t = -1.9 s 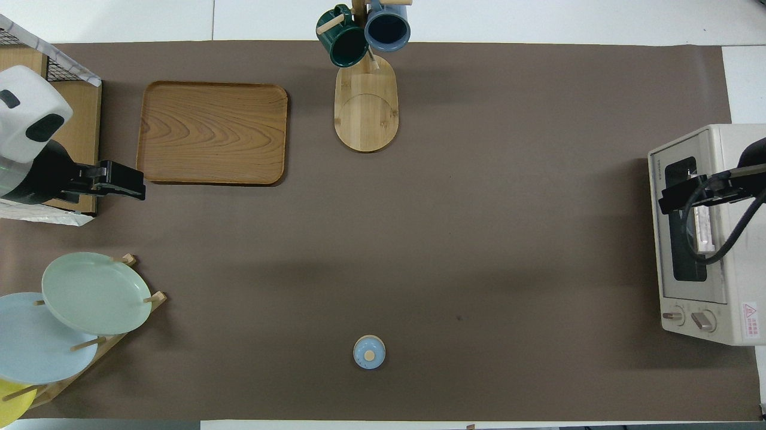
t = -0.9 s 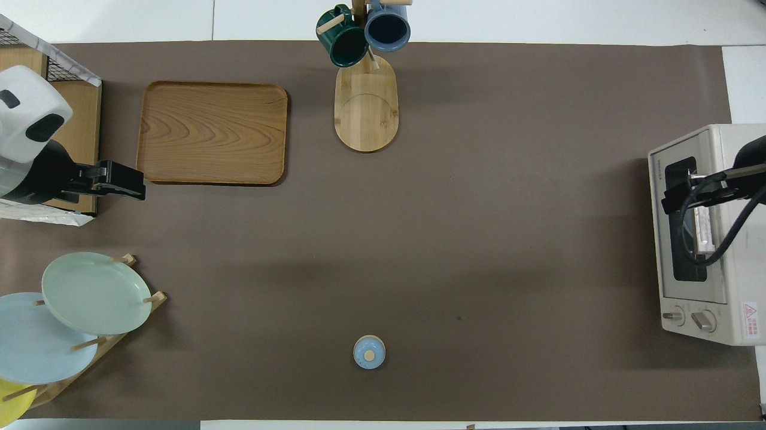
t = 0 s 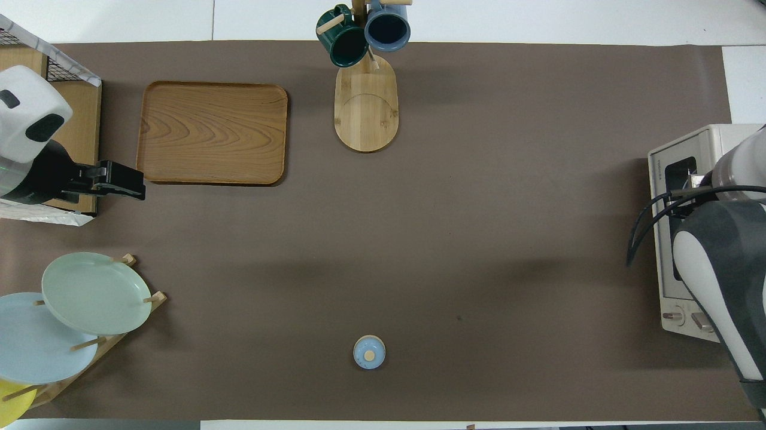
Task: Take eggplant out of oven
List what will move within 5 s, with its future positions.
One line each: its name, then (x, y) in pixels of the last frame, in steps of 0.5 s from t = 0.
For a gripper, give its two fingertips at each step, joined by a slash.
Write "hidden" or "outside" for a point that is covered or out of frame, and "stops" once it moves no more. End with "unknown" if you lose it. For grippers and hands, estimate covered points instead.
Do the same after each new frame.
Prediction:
toaster oven door: (688, 219) (688, 219) (687, 219) (667, 220) (641, 222) (624, 223) stops
robot's right gripper: (692, 215)/(691, 215) (700, 215)/(699, 215) (707, 217)/(707, 217) (675, 217)/(674, 217) (617, 219)/(616, 220) (581, 222)/(581, 222) (574, 223)/(574, 223) (590, 214)/(588, 214) (643, 220)/(635, 221) (642, 222)/(632, 223) (650, 221)/(635, 224)

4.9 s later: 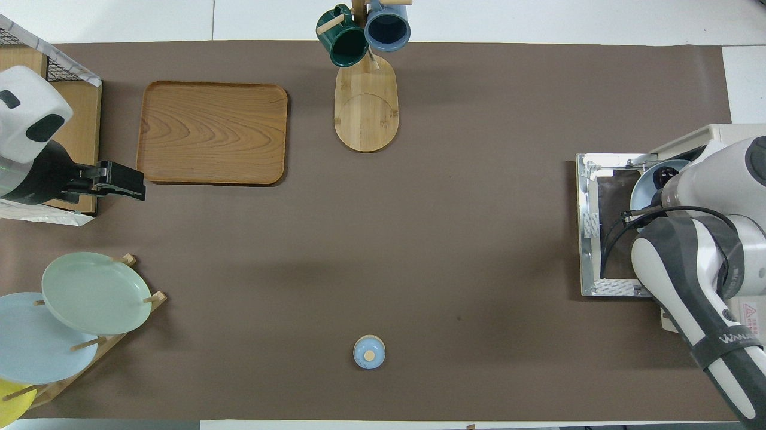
light blue plate: (675, 204) (676, 203) (624, 209) (530, 216) (399, 225) (375, 233) (367, 238) stops
dark purple eggplant: (671, 205) (673, 204) hidden hidden (419, 229) (396, 237) hidden hidden (369, 238) stops
robot's left gripper: (138, 191)/(75, 194) (138, 191)/(75, 194) (138, 191)/(75, 194) (137, 191)/(74, 194) (116, 183)/(53, 189) (110, 181)/(47, 189) (110, 179)/(47, 186) (185, 187)/(127, 191) (347, 219)/(298, 224) (398, 244)/(356, 246) (398, 246)/(358, 248)
robot's right gripper: (649, 222)/(634, 225) (646, 225)/(632, 228) (635, 223)/(634, 224) (464, 226)/(463, 226) (349, 230)/(348, 230) (329, 234)/(327, 234) (360, 210)/(349, 210) (515, 209)/(515, 209) (560, 220)/(559, 220) (564, 222)/(564, 222) (574, 221)/(573, 221)

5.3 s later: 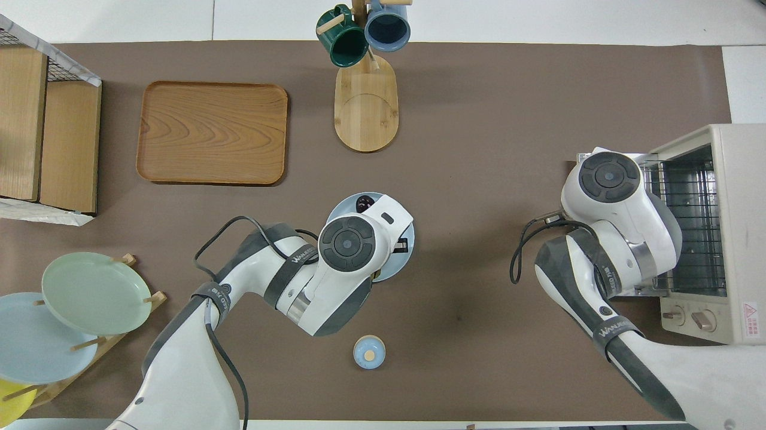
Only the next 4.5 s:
toaster oven door: (620, 225) (638, 222) (668, 219) (684, 219) stops
dark purple eggplant: (369, 237) (325, 194) (238, 145) (206, 128) stops
robot's left gripper: (385, 245)/(368, 246) (336, 198)/(322, 200) (239, 152)/(225, 153) (213, 131)/(201, 133) (222, 135)/(207, 137) (209, 122)/(164, 127) (139, 139)/(80, 146) (120, 199)/(56, 205) (108, 193)/(42, 201) (109, 192)/(44, 200)
robot's right gripper: (574, 220)/(574, 220) (611, 205)/(610, 206) (671, 201)/(670, 201) (696, 221)/(695, 222) (687, 215)/(684, 216) (712, 200)/(664, 208) (710, 194)/(649, 204) (716, 197)/(654, 205) (721, 196)/(658, 203) (724, 194)/(661, 201)

